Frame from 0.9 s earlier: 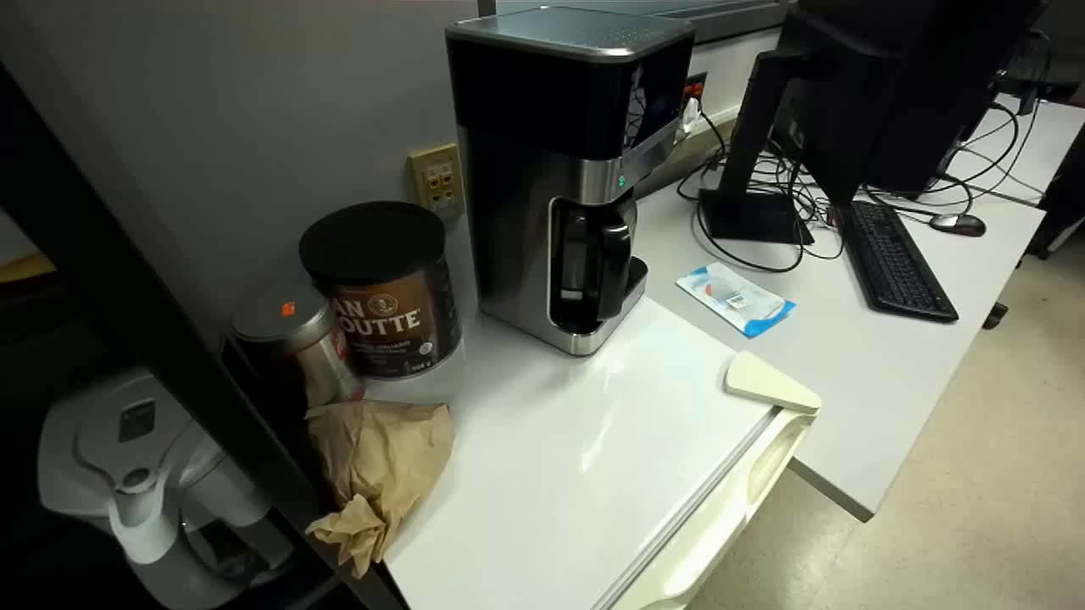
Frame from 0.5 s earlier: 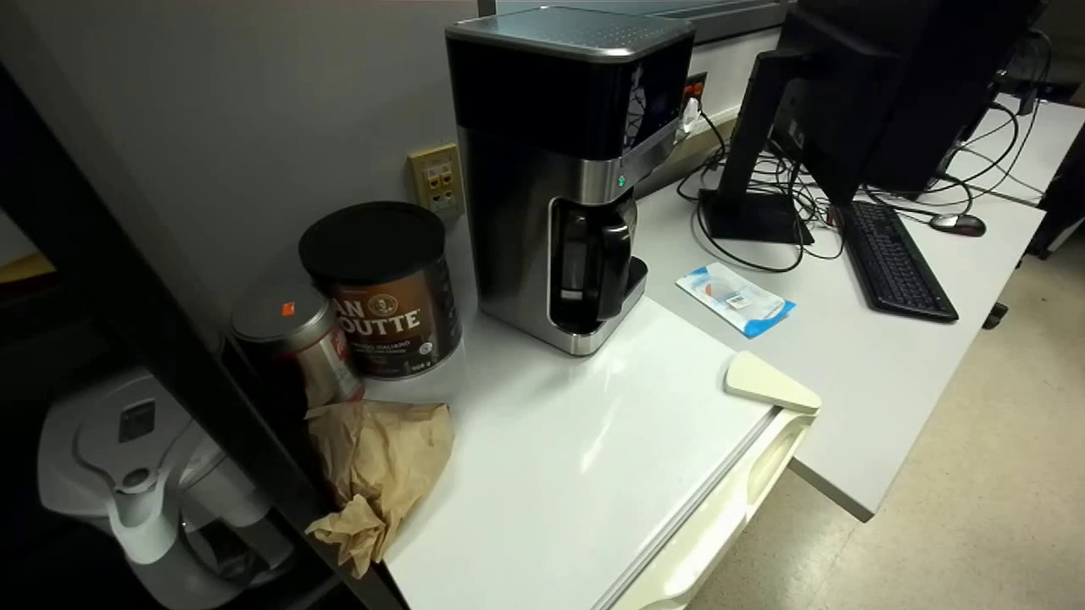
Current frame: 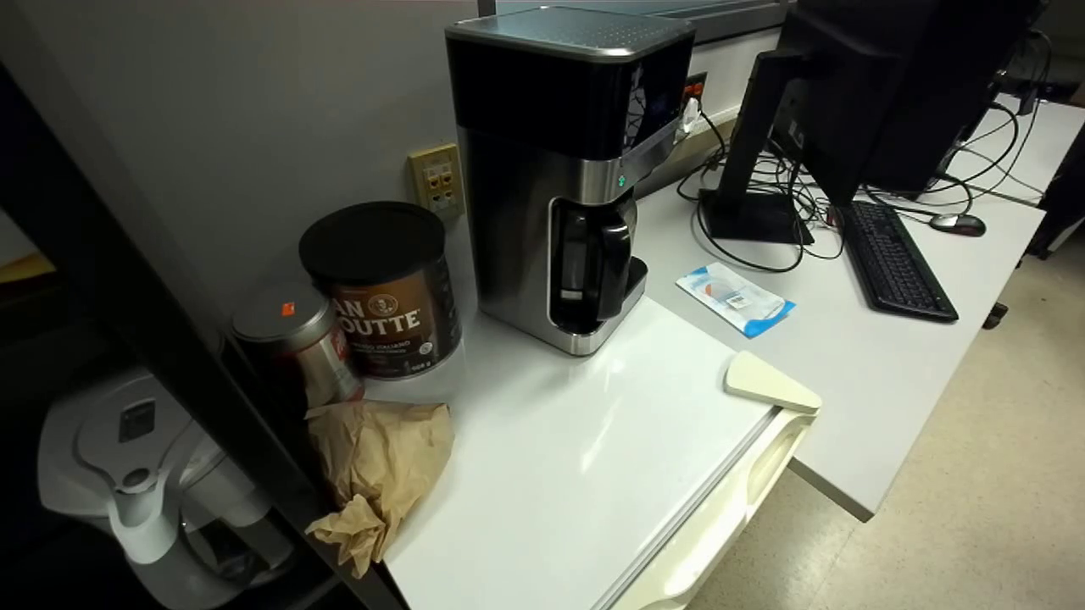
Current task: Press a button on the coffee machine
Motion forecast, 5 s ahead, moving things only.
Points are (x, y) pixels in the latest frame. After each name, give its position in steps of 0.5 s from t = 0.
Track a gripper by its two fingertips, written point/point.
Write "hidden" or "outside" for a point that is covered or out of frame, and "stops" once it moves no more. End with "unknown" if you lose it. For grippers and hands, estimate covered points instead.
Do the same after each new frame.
gripper: outside outside outside outside outside/(1021, 61) (934, 75)/(934, 85) (862, 110)/(862, 112) (797, 121)/(797, 122) (754, 128)/(754, 129) (726, 132)/(726, 133) (701, 134)/(701, 135)

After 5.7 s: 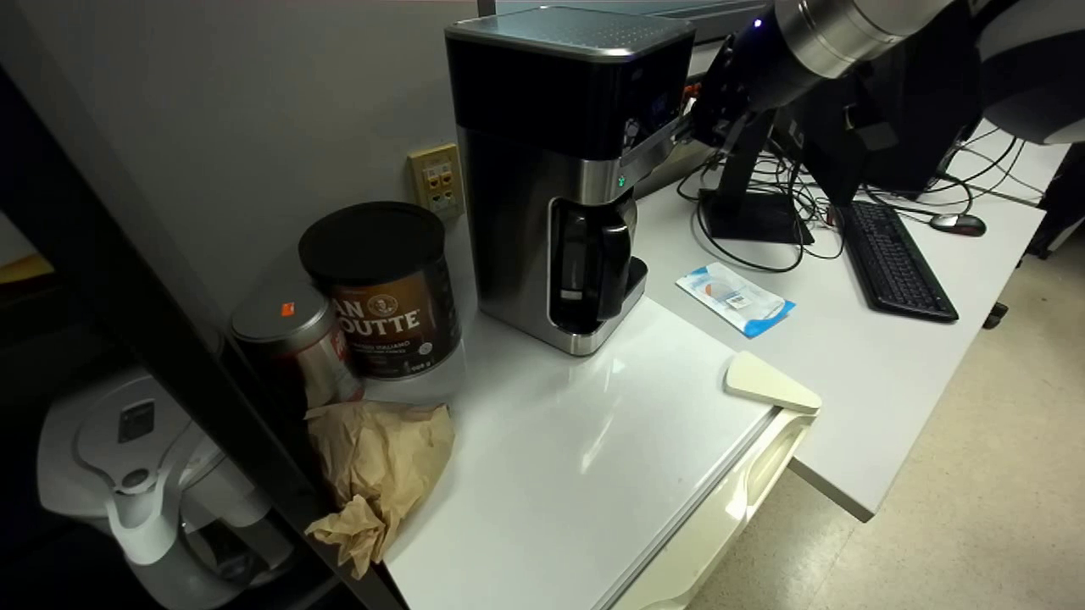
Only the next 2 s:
gripper: (676, 136)/(676, 137) (673, 136)/(673, 137) (674, 136)/(673, 137) (684, 123)/(684, 124) (724, 97)/(724, 98)

